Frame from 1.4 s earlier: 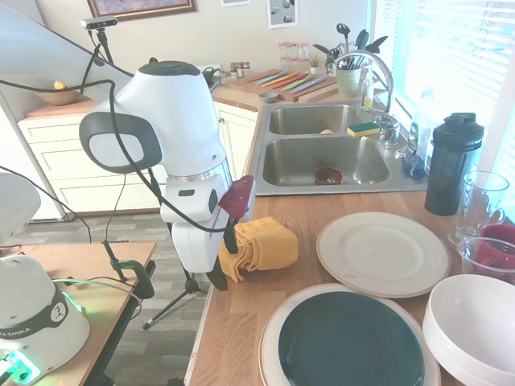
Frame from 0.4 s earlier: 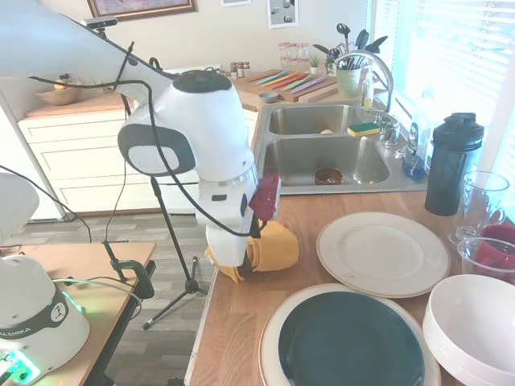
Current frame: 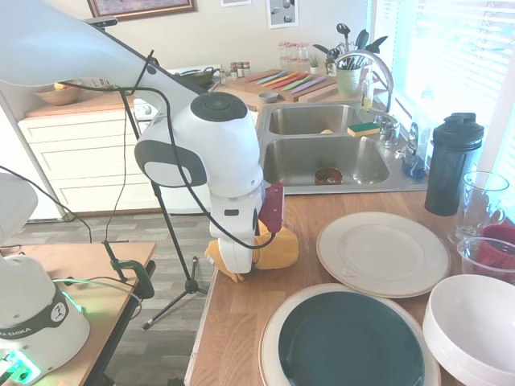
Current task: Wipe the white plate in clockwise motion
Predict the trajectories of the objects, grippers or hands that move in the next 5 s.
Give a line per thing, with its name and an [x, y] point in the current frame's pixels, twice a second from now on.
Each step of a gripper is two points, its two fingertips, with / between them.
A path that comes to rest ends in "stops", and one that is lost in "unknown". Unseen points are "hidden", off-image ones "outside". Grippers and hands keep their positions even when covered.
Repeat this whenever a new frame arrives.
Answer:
yellow cloth: [256, 248] [256, 247] [257, 246] [256, 243] [265, 220] [300, 195] [346, 205] [379, 220] [402, 233] [414, 247] [395, 256]
robot gripper: [249, 274]/[257, 243] [251, 270]/[256, 247] [253, 265]/[256, 251] [255, 256]/[256, 246] [265, 227]/[266, 219] [300, 201]/[301, 194] [346, 210]/[346, 203] [379, 226]/[378, 218] [402, 240]/[401, 232] [416, 253]/[414, 245] [391, 266]/[389, 257]

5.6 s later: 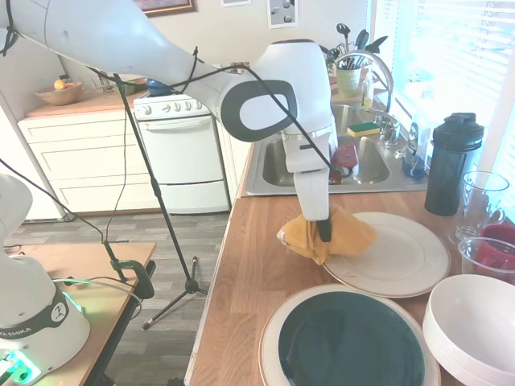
yellow cloth: [327, 235] [324, 221] [339, 214] [368, 222] [393, 239] [383, 245] [354, 244] [348, 239] [356, 231] [372, 231] [390, 243]
white plate with gold rim: [383, 254] [383, 254] [383, 254] [383, 254] [383, 254] [382, 254] [380, 253] [376, 251] [371, 248] [372, 248] [379, 251]
robot gripper: [326, 241]/[326, 233] [323, 227]/[323, 220] [338, 220]/[338, 213] [369, 229]/[367, 222] [393, 249]/[392, 241] [383, 256]/[382, 248] [353, 254]/[352, 246] [347, 249]/[346, 241] [357, 242]/[356, 234] [374, 243]/[372, 235] [391, 256]/[390, 248]

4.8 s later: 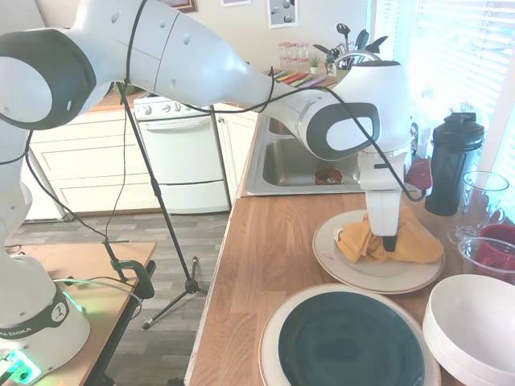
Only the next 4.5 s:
yellow cloth: [389, 239] [393, 249] [368, 255] [328, 239] [316, 225] [300, 208] [285, 195] [275, 198] [265, 201] [258, 203]
white plate with gold rim: [378, 251] [379, 252] [379, 252] [378, 251] [371, 249] [367, 248] stops
robot gripper: [389, 252]/[388, 244] [394, 263]/[393, 255] [363, 264]/[362, 256] [327, 249]/[327, 240] [315, 233]/[315, 226] [300, 214]/[300, 208] [285, 200]/[286, 194] [274, 203]/[275, 197] [263, 206]/[265, 200] [257, 208]/[258, 202]

